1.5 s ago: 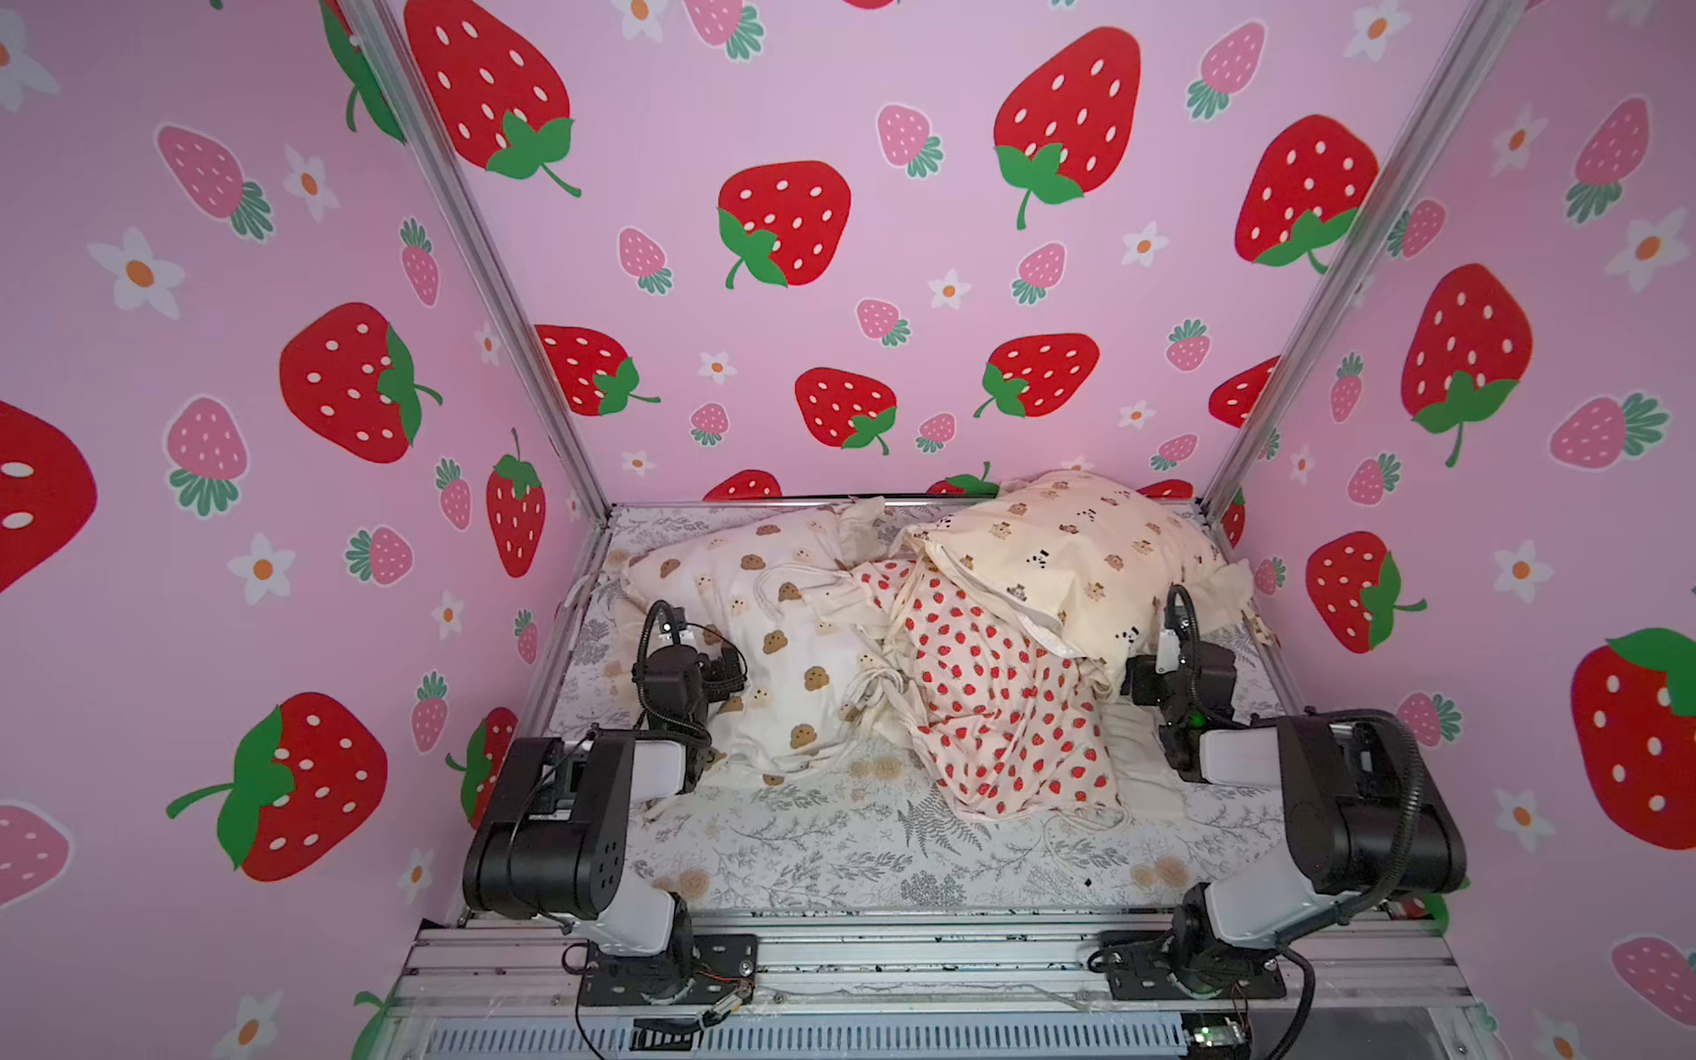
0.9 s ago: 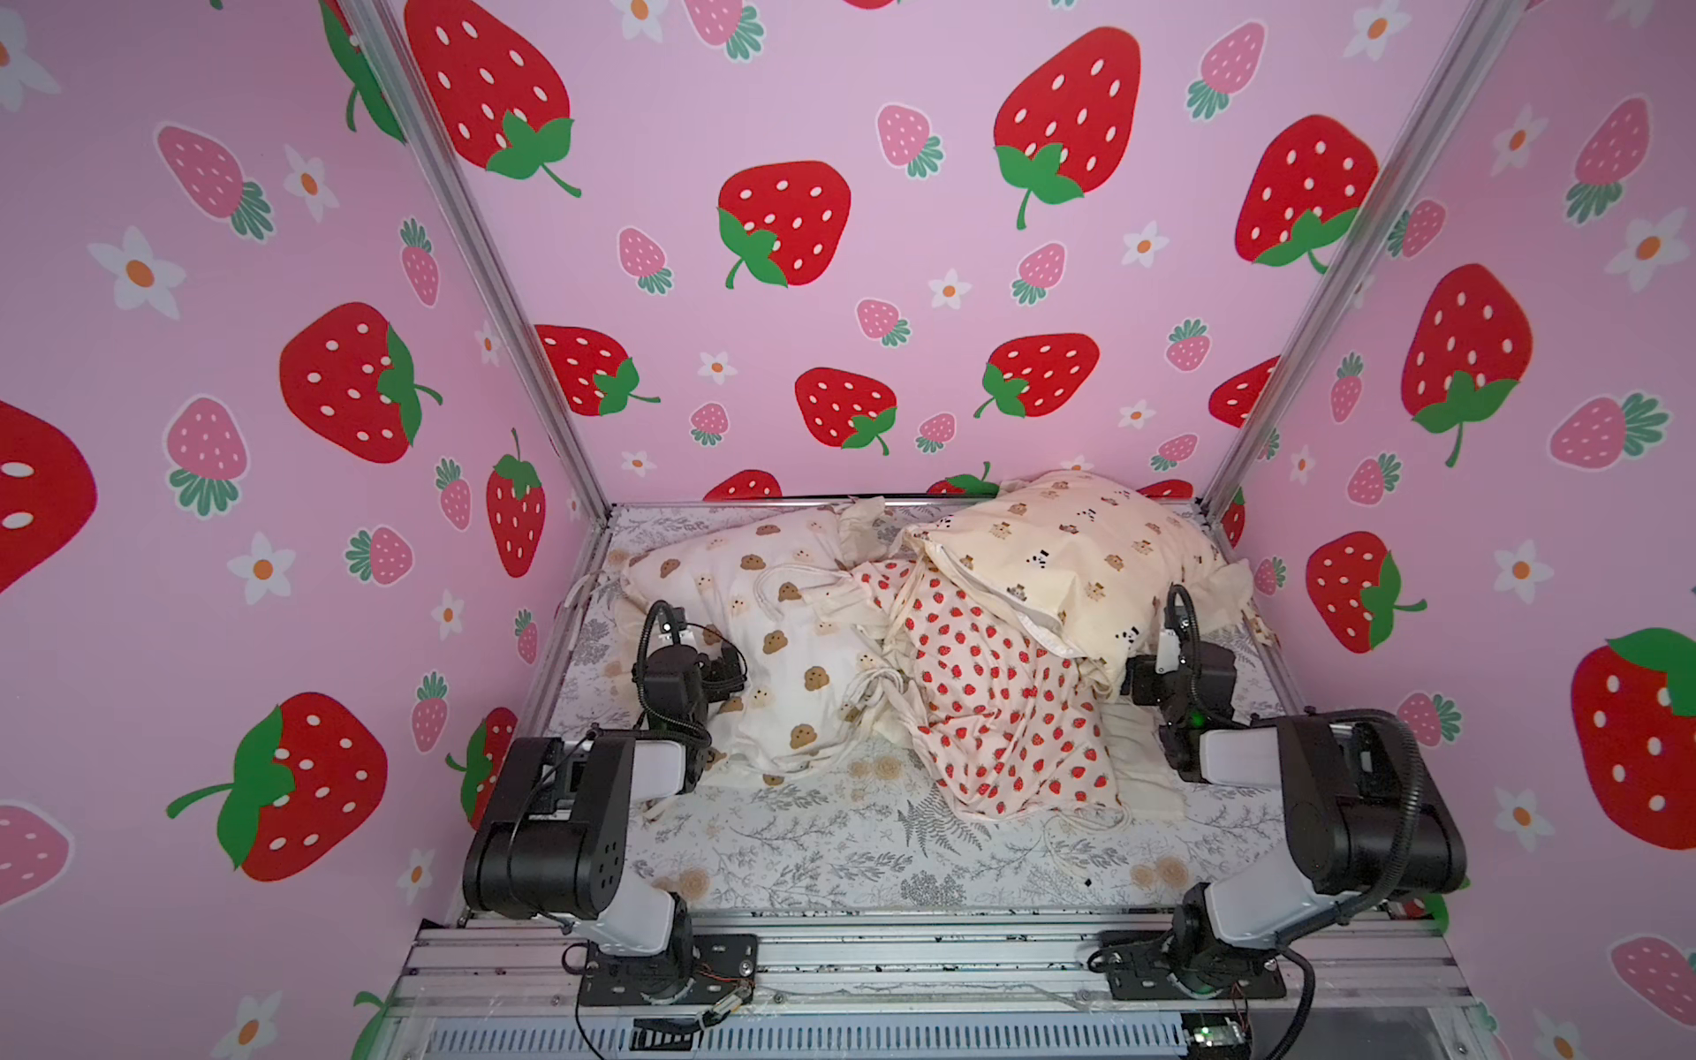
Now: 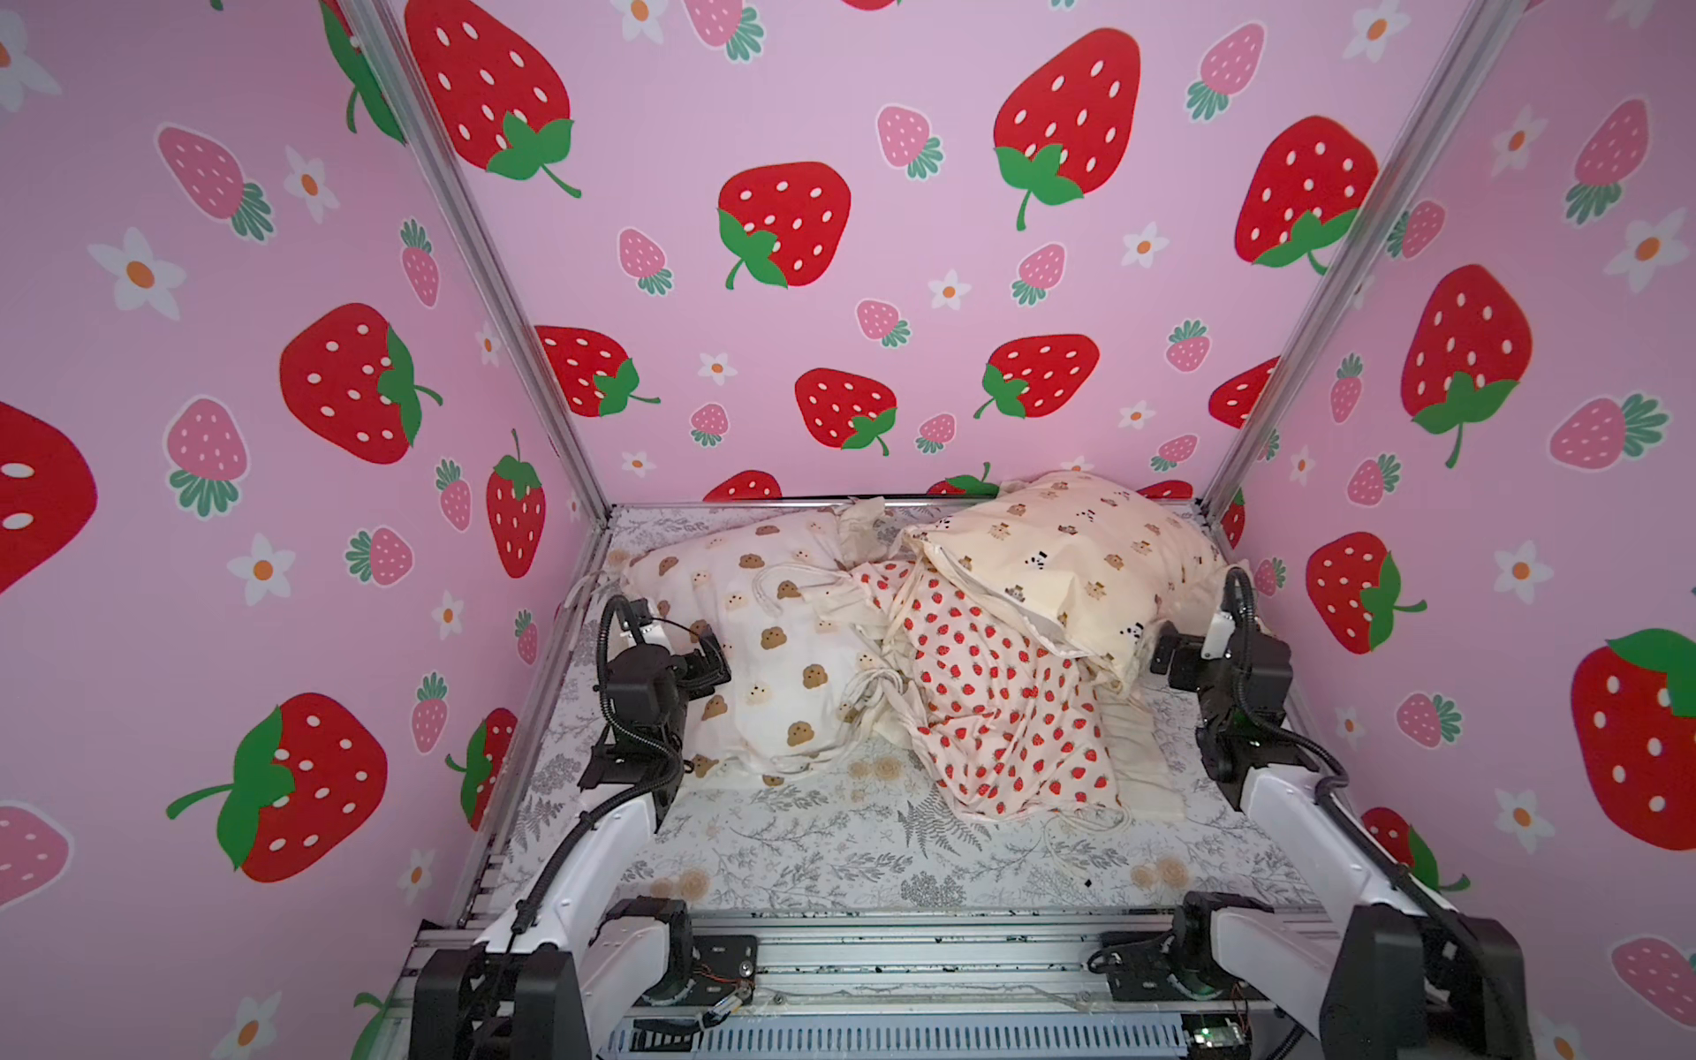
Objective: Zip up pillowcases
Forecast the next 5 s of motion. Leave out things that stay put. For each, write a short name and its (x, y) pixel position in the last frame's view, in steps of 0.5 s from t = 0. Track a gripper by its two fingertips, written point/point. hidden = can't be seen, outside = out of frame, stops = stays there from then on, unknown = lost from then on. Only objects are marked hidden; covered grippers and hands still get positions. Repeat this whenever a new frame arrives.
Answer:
left gripper: (692, 636)/(716, 639) (688, 631)/(710, 641) (684, 626)/(705, 643) (726, 599)/(747, 628) (861, 555)/(878, 581) (927, 536)/(944, 556) (931, 533)/(946, 550) (936, 529)/(948, 543) (945, 537)/(954, 549) (956, 553)/(963, 563) (968, 569)/(972, 577)
right gripper: (1153, 652)/(1169, 628) (1117, 653)/(1136, 631) (1081, 654)/(1103, 634) (1042, 655)/(1065, 633) (1057, 642)/(1082, 618) (1087, 630)/(1114, 606) (1093, 627)/(1124, 604) (1100, 624)/(1133, 602) (1115, 626)/(1148, 606) (1135, 633)/(1168, 613) (1155, 639)/(1187, 620)

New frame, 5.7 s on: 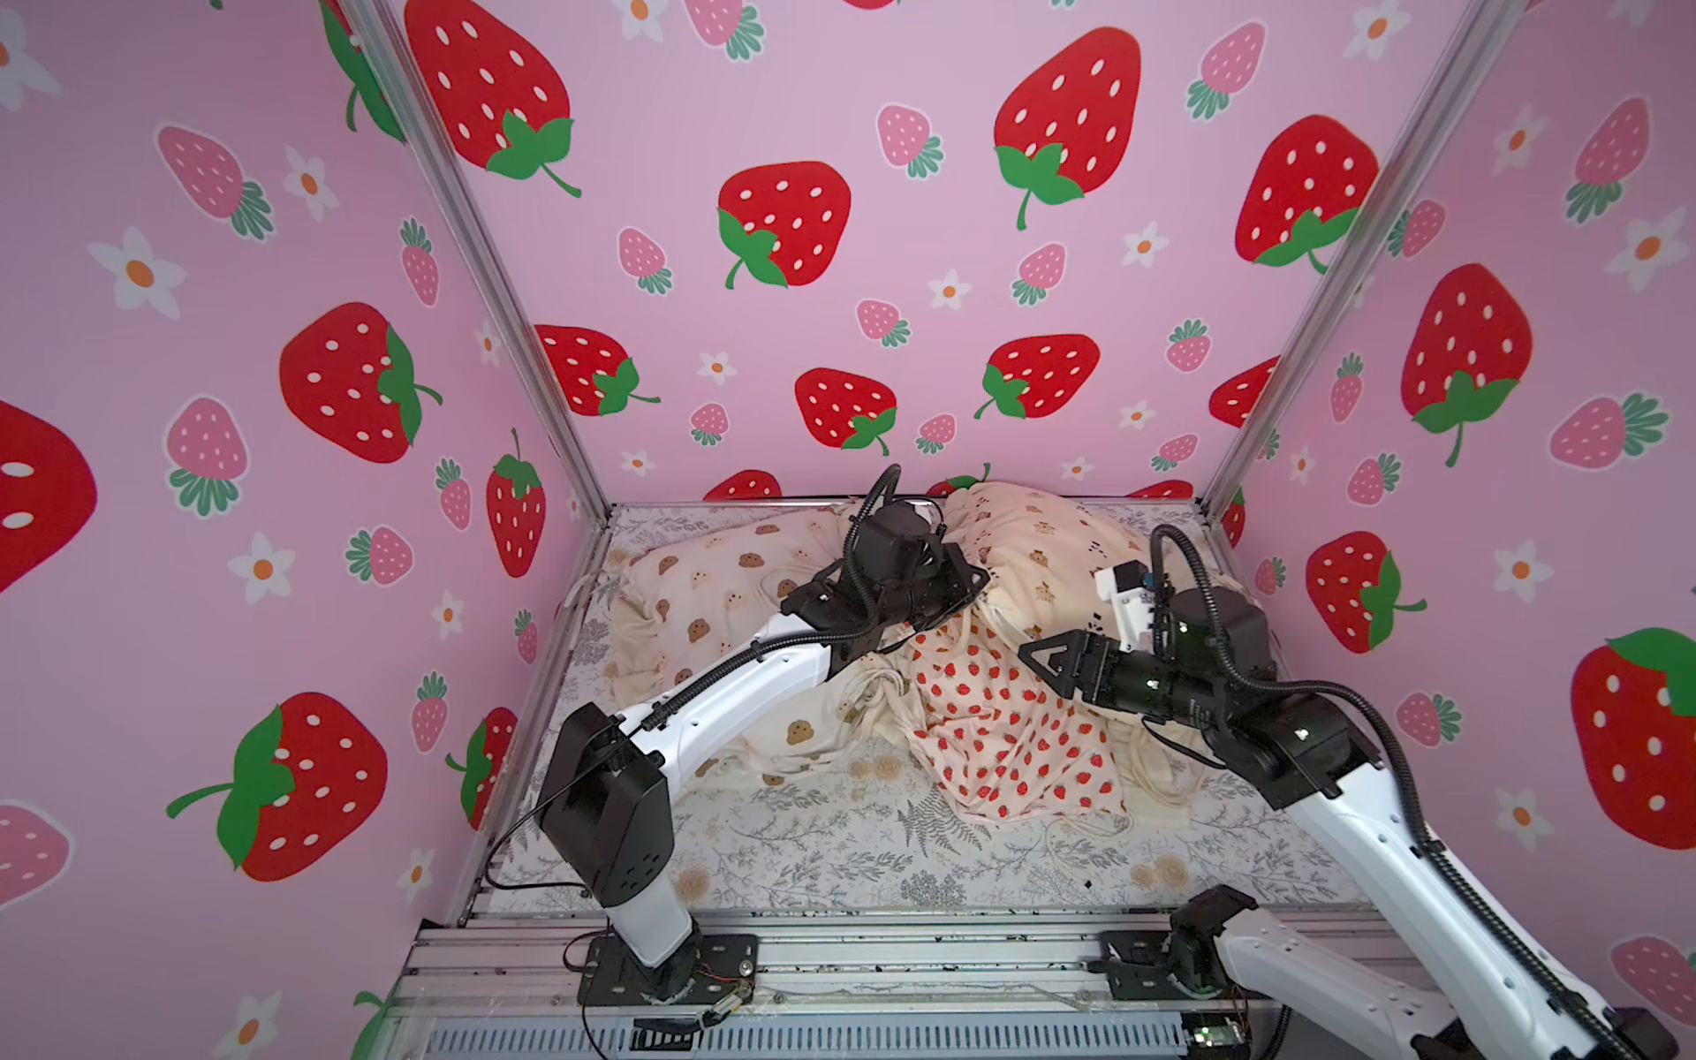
left gripper: (986, 572)/(986, 580) (989, 581)/(989, 589) (983, 599)/(983, 607) (976, 626)/(976, 634) (971, 639)/(971, 647) stops
right gripper: (1020, 652)/(1057, 639) (996, 638)/(1024, 631) (999, 626)/(1025, 621) (1008, 623)/(1034, 617) (995, 644)/(1018, 637) (985, 663)/(1005, 655) (980, 667)/(998, 659) stops

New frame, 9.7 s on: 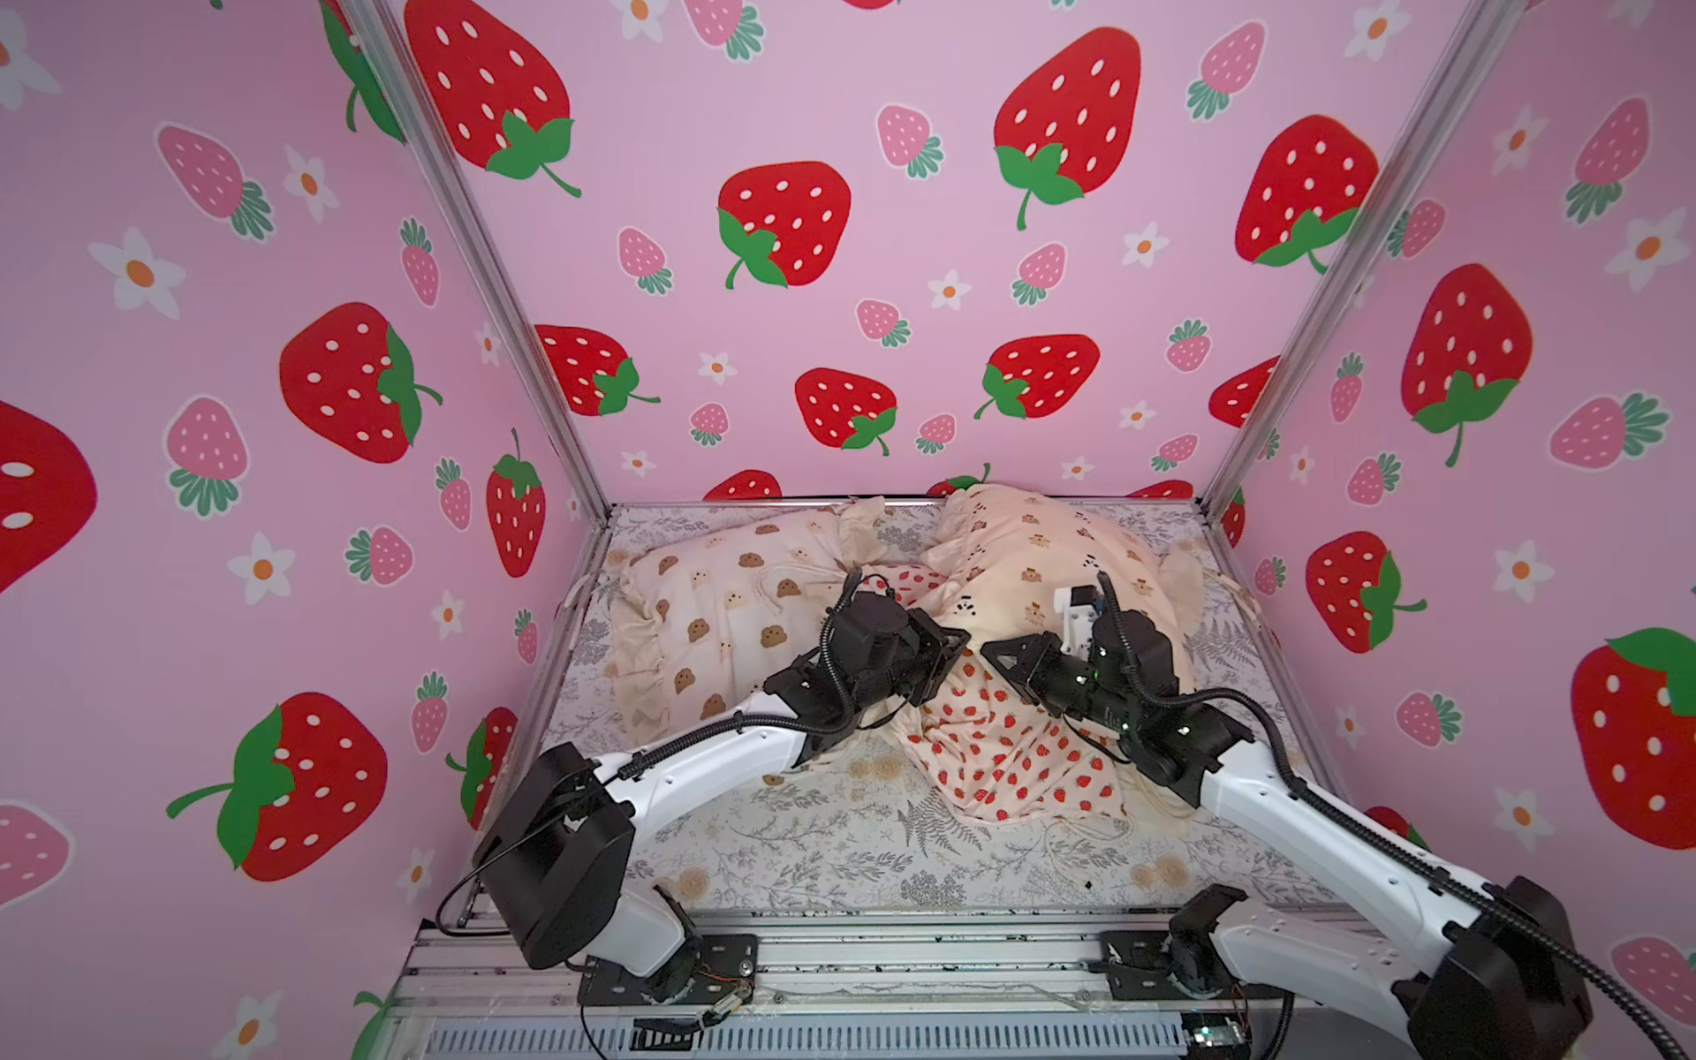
left gripper: (970, 633)/(970, 641) (970, 633)/(970, 641) (970, 633)/(970, 641) (970, 635)/(970, 643) (970, 636)/(970, 644) (972, 638)/(972, 646) (970, 634)/(970, 642) (964, 631)/(964, 639) (950, 624)/(950, 632) (935, 615)/(935, 623) (927, 611)/(927, 619)
right gripper: (980, 649)/(991, 644) (980, 647)/(988, 641) (979, 643)/(985, 638) (978, 641)/(983, 637) (979, 643)/(984, 640) (982, 650)/(988, 645) (987, 654)/(993, 649) (993, 659)/(1000, 651) (973, 663)/(983, 654) (947, 668)/(959, 658) (928, 667)/(941, 656)

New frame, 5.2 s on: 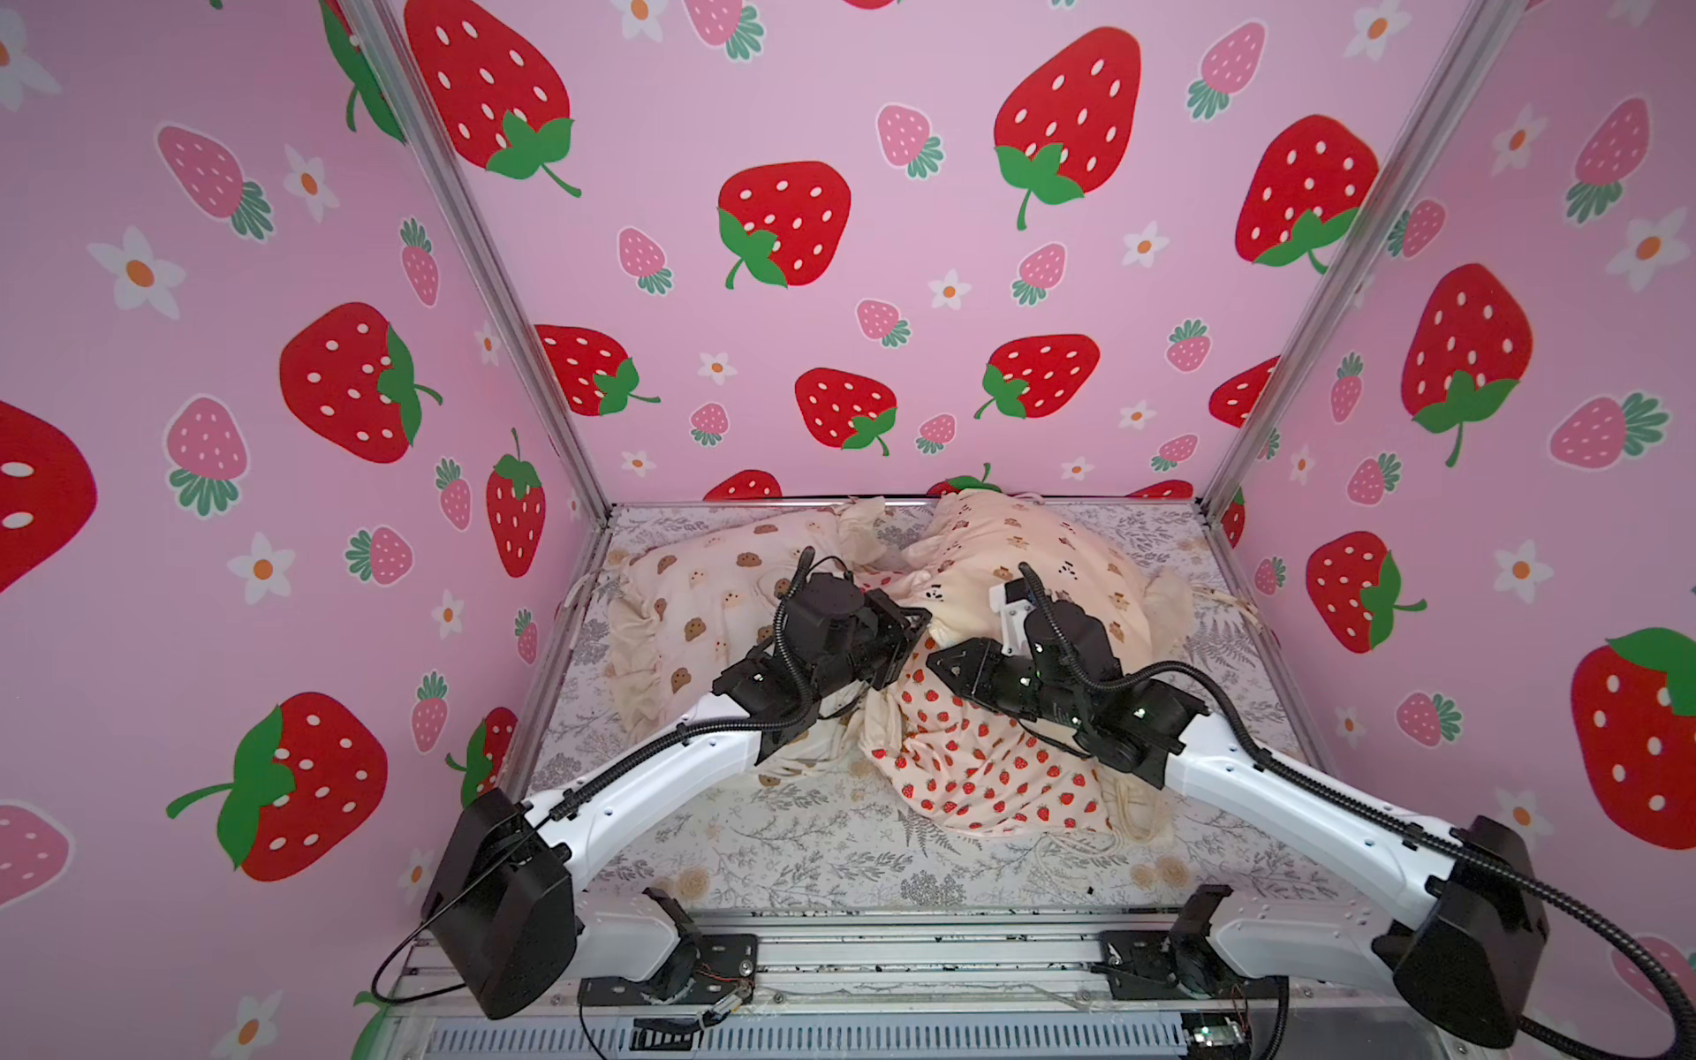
left gripper: (930, 612)/(930, 620) (933, 612)/(933, 620) (933, 612)/(933, 620) (933, 617)/(933, 625) (933, 617)/(933, 625) (934, 618)/(934, 626) (923, 614)/(923, 622) (887, 595)/(887, 603) (859, 583)/(859, 591) (910, 590)/(909, 599) (943, 596)/(941, 607)
right gripper: (925, 662)/(938, 652) (925, 655)/(936, 647) (925, 647)/(936, 641) (930, 647)/(936, 641) (935, 647)/(939, 642) (944, 655)/(947, 649) (971, 671)/(974, 666) (1014, 690)/(1017, 685) (1097, 723)/(1100, 718) (1057, 708)/(1068, 697) (954, 684)/(972, 665)

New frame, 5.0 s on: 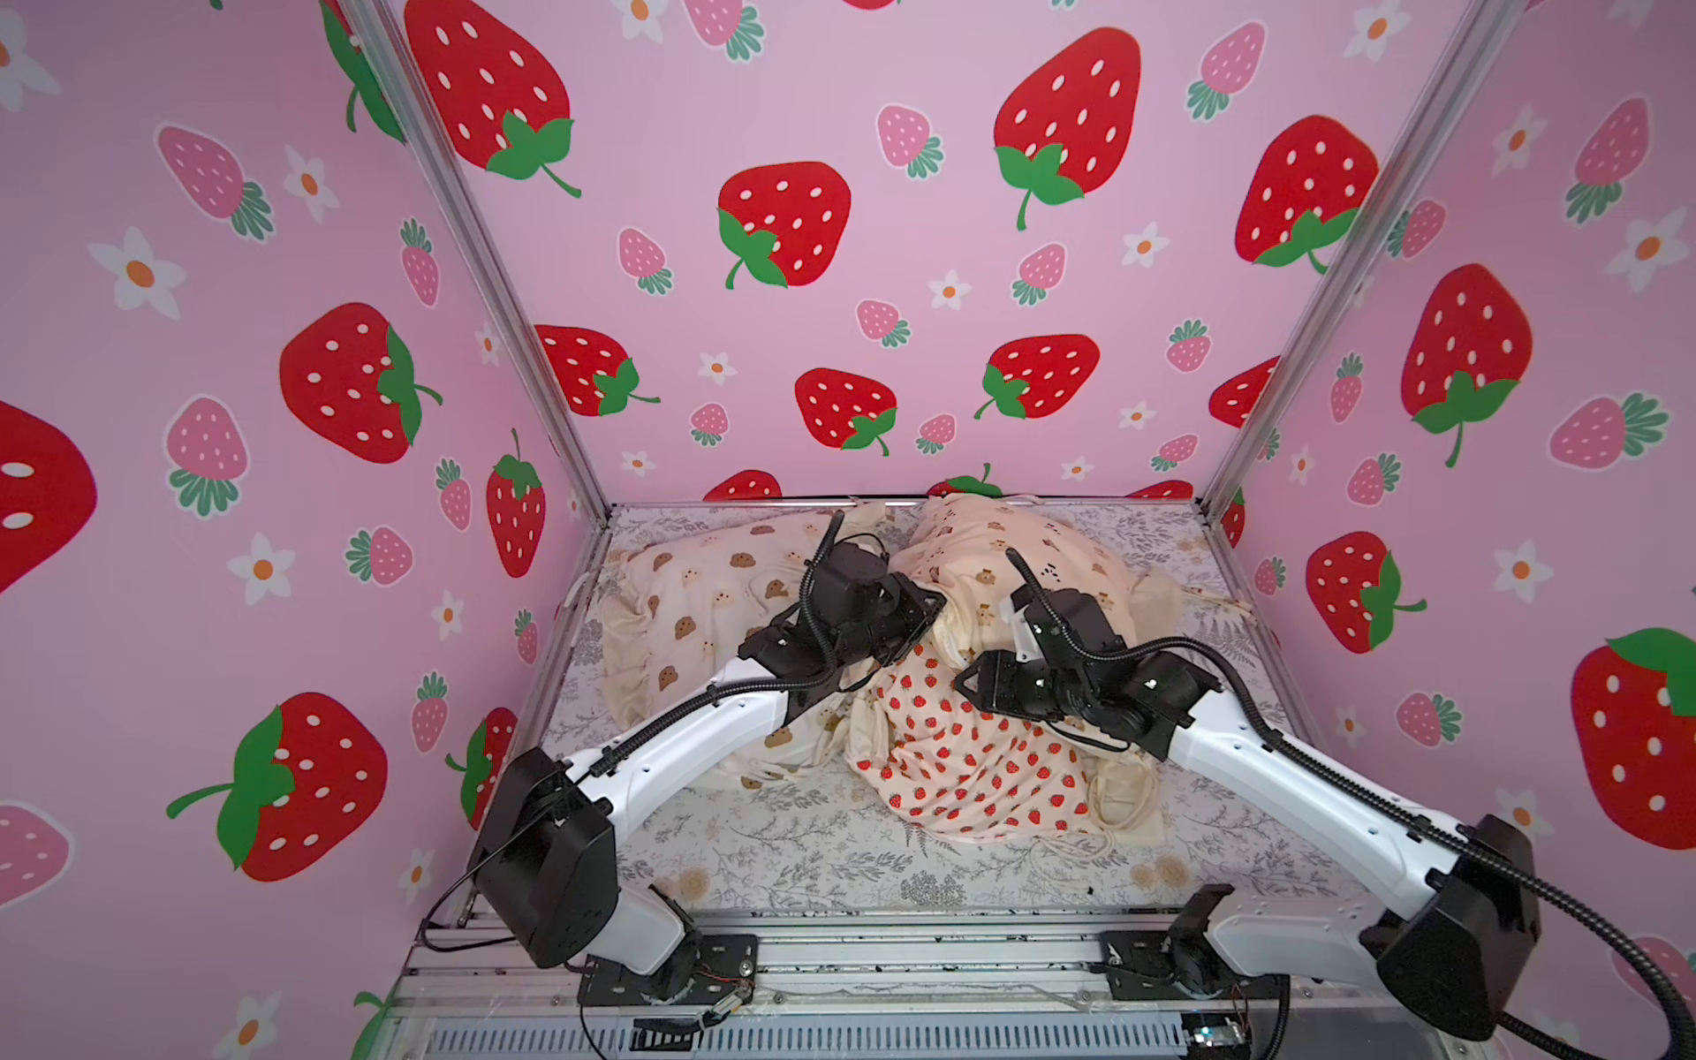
cream pillow with small panda print: (1042, 604) (1061, 577) (1078, 562) (1083, 565) (1090, 568) stops
red strawberry-print pillow: (970, 723) (1003, 701) (1052, 678) (1047, 678) (1041, 680) (1038, 680) (1034, 676) stops
left gripper: (943, 596)/(941, 607) (920, 634)/(912, 657) (926, 712)/(924, 736) (1013, 723)/(1009, 745) (1040, 738)/(1036, 755) (1031, 755)/(1028, 767) (1015, 754)/(1013, 763) (999, 746)/(996, 754) stops
right gripper: (954, 684)/(972, 665) (1054, 631)/(1067, 612) (1118, 630)/(1131, 611) (1107, 670)/(1120, 651) (1092, 715)/(1106, 696) (1077, 757)/(1093, 736) (1059, 780)/(1076, 761) (1033, 779)/(1052, 765) (1017, 773)/(1036, 762) (1008, 769)/(1027, 758) (1002, 766)/(1020, 755)

